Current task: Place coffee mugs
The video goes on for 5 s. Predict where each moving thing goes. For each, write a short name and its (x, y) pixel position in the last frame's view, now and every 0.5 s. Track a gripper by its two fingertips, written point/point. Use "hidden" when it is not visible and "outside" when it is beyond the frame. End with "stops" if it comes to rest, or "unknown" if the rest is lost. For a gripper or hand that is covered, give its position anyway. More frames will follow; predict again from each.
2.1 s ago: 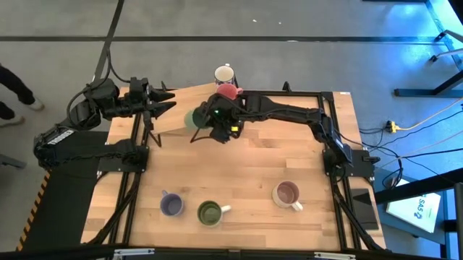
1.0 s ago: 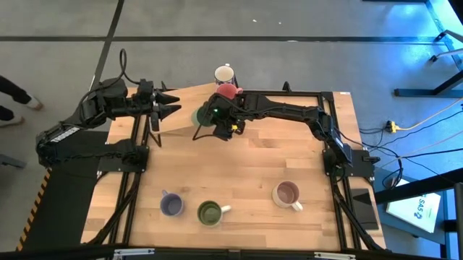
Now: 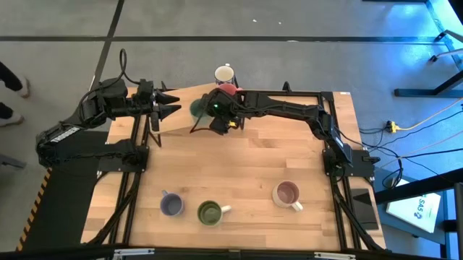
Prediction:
sage green mug: (200, 112) (199, 111) (195, 112) (195, 112) (195, 111) hidden hidden (192, 102) (193, 102) (201, 96) (205, 92)
robot's left gripper: (180, 100)/(181, 106) (180, 100)/(181, 107) (185, 110)/(186, 117) (186, 117)/(187, 125) (190, 115)/(191, 124) (197, 104)/(199, 112) (203, 93)/(206, 101) (176, 103)/(176, 104) (185, 110)/(185, 110) (193, 99)/(193, 99) (198, 101)/(198, 101)
robot's right gripper: (212, 113)/(208, 111) (211, 105)/(206, 100) (207, 101)/(202, 96) (224, 102)/(219, 96) (228, 112)/(223, 106) (232, 116)/(227, 110) (233, 116)/(228, 110) stops

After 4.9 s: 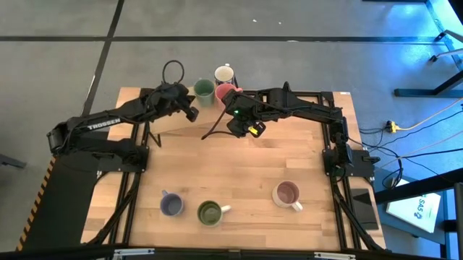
white mug with mauve interior: (287, 195) (287, 195) (287, 195) (287, 195) (287, 195) hidden hidden hidden (251, 160) (243, 155) (237, 159)
robot's left gripper: (195, 97)/(195, 97) (206, 105)/(206, 105) (205, 100)/(205, 100) (206, 101)/(206, 101) (203, 114)/(203, 114) (187, 116)/(186, 121) (187, 117)/(186, 123) (187, 117)/(186, 123) (188, 119)/(188, 125) (200, 138)/(197, 143) (205, 149)/(202, 155)
robot's right gripper: (236, 117)/(231, 111) (236, 117)/(230, 111) (236, 117)/(230, 111) (236, 119)/(231, 113) (265, 153)/(260, 146) (283, 200)/(280, 185) (283, 206)/(284, 193) (279, 196)/(279, 195) (258, 174)/(258, 174) (248, 157)/(248, 157) (246, 167)/(246, 167)

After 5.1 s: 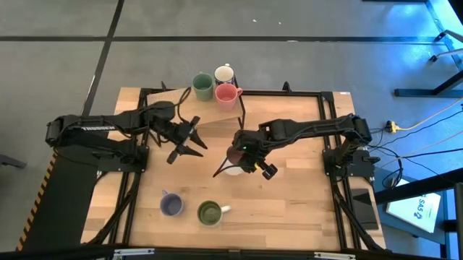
white mug with mauve interior: (237, 160) (235, 166) (231, 168) (228, 170) (225, 172) (222, 175) (225, 173) (227, 171) (224, 166) (222, 165) (220, 166)
robot's left gripper: (207, 149)/(204, 156) (216, 150)/(210, 160) (219, 156)/(213, 166) (219, 157)/(212, 167) (215, 165)/(208, 173) (216, 167)/(210, 173) (216, 171)/(214, 173) (219, 172)/(218, 173) (216, 169)/(216, 170) (215, 168)/(214, 169) (214, 168)/(211, 170)
robot's right gripper: (245, 167)/(245, 167) (246, 171)/(246, 171) (242, 174)/(242, 174) (235, 175)/(235, 175) (234, 176)/(234, 176) (233, 176)/(233, 176) (235, 175)/(235, 175) (238, 172)/(238, 172) (235, 168)/(235, 168) (233, 169)/(233, 169) (230, 170)/(230, 170)

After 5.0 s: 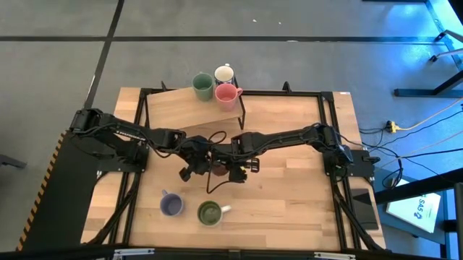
white mug with mauve interior: (220, 166) (219, 172) (223, 180) (224, 181) (224, 181) (226, 184) (221, 169) (212, 148) (204, 128) (204, 122) (204, 115)
robot's left gripper: (214, 168)/(211, 170) (215, 165)/(211, 168) (214, 160)/(212, 163) (207, 141)/(206, 146) (194, 134)/(194, 138) (193, 132)/(194, 137) (193, 131)/(194, 136) (192, 128)/(193, 133) (178, 115)/(179, 120) (173, 113)/(174, 117) (173, 113)/(174, 117)
robot's right gripper: (230, 170)/(230, 170) (229, 172)/(229, 172) (228, 170)/(228, 170) (239, 171)/(232, 167) (237, 172)/(229, 168) (235, 173)/(230, 170) (234, 170)/(233, 169) (230, 152)/(229, 151) (219, 126)/(219, 124) (218, 114)/(218, 112) (218, 115)/(218, 113)

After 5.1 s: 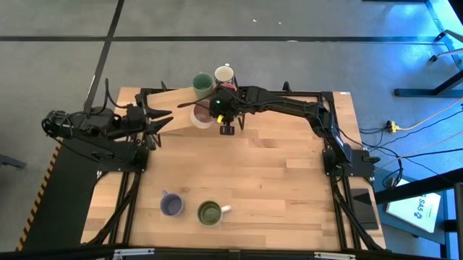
robot's left gripper: (173, 113)/(174, 117) (173, 113)/(174, 117) (173, 113)/(174, 117) (173, 113)/(174, 118) (173, 114)/(174, 118) (170, 107)/(172, 112) (176, 119)/(176, 120) (183, 117)/(183, 117) (186, 112)/(186, 112) (190, 108)/(190, 108) (195, 108)/(195, 108)
robot's right gripper: (218, 115)/(218, 113) (218, 112)/(218, 109) (215, 110)/(215, 106) (214, 109)/(215, 102) (209, 104)/(210, 95) (190, 119)/(190, 119) (198, 110)/(198, 109) (222, 84)/(222, 84) (224, 87)/(224, 87) (226, 88)/(226, 88) (228, 88)/(228, 88)

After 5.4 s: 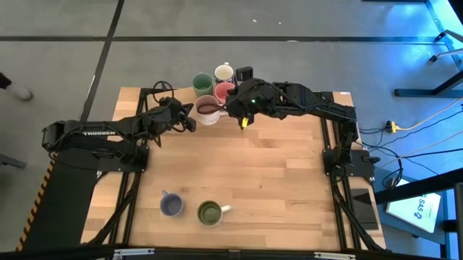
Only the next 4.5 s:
robot's left gripper: (194, 104)/(194, 104) (187, 101)/(187, 101) (182, 100)/(182, 100) (182, 100)/(182, 100) (188, 110)/(188, 110) (183, 163)/(183, 163) (164, 203)/(164, 203) (172, 201)/(172, 206) (170, 197)/(171, 202) (168, 193)/(169, 198)
robot's right gripper: (229, 91)/(229, 91) (217, 121)/(217, 121) (208, 126)/(208, 126) (207, 116)/(207, 116) (208, 123)/(208, 123) (223, 153)/(219, 147) (236, 156)/(231, 150) (232, 158)/(228, 151) (229, 157)/(225, 150) (228, 155)/(225, 149)

